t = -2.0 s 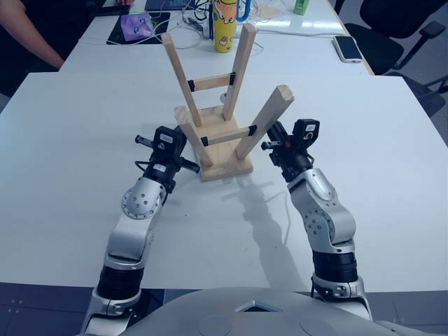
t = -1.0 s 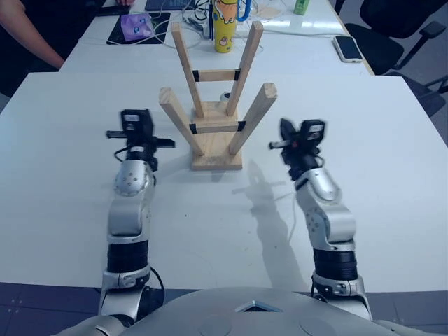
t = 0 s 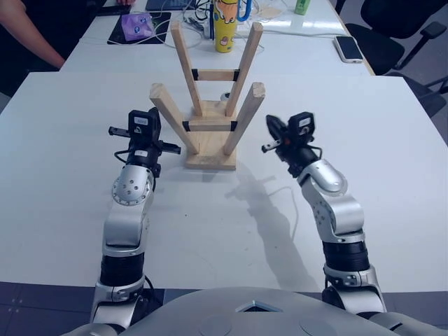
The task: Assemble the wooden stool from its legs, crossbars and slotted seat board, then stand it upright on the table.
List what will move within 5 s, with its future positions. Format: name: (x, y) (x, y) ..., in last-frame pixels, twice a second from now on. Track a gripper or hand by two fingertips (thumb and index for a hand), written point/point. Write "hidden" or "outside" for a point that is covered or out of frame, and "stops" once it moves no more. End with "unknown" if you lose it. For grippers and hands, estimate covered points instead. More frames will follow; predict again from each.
left gripper: (153, 107)/(156, 108) (170, 123)/(173, 124) (187, 138)/(190, 140) (204, 154)/(206, 155) (211, 153)/(213, 155) (211, 160)/(214, 162) (184, 148)/(186, 150) (170, 71)/(173, 74) (174, 14)/(177, 17) (147, 47)/(152, 49) (191, 165)/(193, 167)
right gripper: (266, 116)/(269, 115) (255, 93)/(257, 91) (244, 70)/(246, 68) (232, 48)/(234, 45) (135, 0)/(140, 0) (172, 99)/(174, 96) (215, 154)/(216, 152) (211, 150)/(213, 148) (208, 151)/(210, 149) (215, 146)/(217, 144) (235, 128)/(237, 125)

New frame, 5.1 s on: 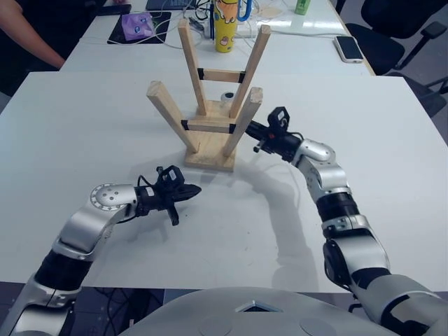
wooden stool: (214, 108) (208, 114) (237, 129) (237, 131) (237, 132) (236, 132) (232, 128) (228, 123) (222, 124) (217, 129) (217, 129)
left gripper: (200, 188)/(201, 190) (183, 157)/(184, 160) (187, 146)/(189, 148) (187, 154)/(189, 158) (187, 163)/(189, 168) (186, 168)/(187, 174) (179, 156)/(181, 163) (173, 144)/(175, 152) (160, 123)/(165, 130) (150, 110)/(159, 118) (161, 128)/(171, 144)
right gripper: (239, 125)/(241, 122) (207, 132)/(208, 129) (214, 165)/(216, 162) (238, 167)/(239, 168) (262, 170)/(263, 173) (281, 169)/(282, 175) (283, 156)/(283, 163) (284, 143)/(284, 151) (288, 125)/(284, 132) (289, 115)/(280, 120) (281, 126)/(271, 138)
human hand: outside (94, 2)/(100, 7) (122, 1)/(131, 4) stops

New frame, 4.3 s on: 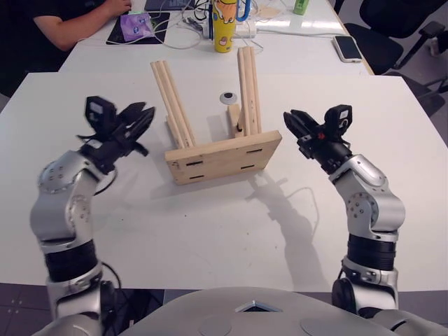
wooden stool: (217, 129) (217, 129) (217, 129) (218, 130) (225, 139) (231, 134) (242, 134) (272, 134) (270, 135) (268, 135) (258, 93)
left gripper: (145, 103)/(155, 108) (157, 121)/(166, 133) (169, 139)/(177, 159) (175, 154)/(183, 173) (173, 158)/(178, 171) (166, 119)/(160, 128) (138, 94)/(146, 109) (142, 186)/(142, 191) (186, 243)/(184, 226) (233, 226)/(232, 212) (227, 170)/(226, 164)
right gripper: (292, 110)/(283, 113) (284, 121)/(275, 131) (276, 133)/(266, 149) (273, 144)/(264, 162) (288, 154)/(283, 166) (314, 120)/(320, 131) (319, 109)/(319, 123) (375, 120)/(358, 136) (333, 216)/(328, 212) (298, 221)/(299, 218) (272, 165)/(274, 163)

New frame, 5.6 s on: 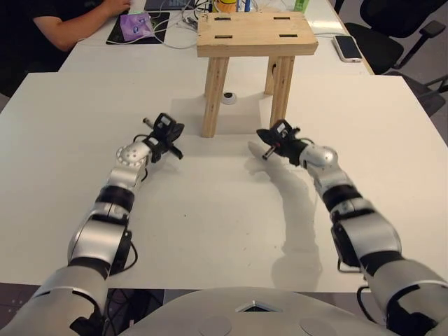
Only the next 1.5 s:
left gripper: (184, 126)/(182, 124) (146, 90)/(143, 89) (146, 94)/(143, 94) (148, 83)/(146, 83)
right gripper: (256, 132)/(258, 129) (262, 136)/(265, 135) (275, 118)/(278, 118) (267, 116)/(270, 116)
human hand: (123, 1)/(131, 3) (135, 12)/(146, 10) stops

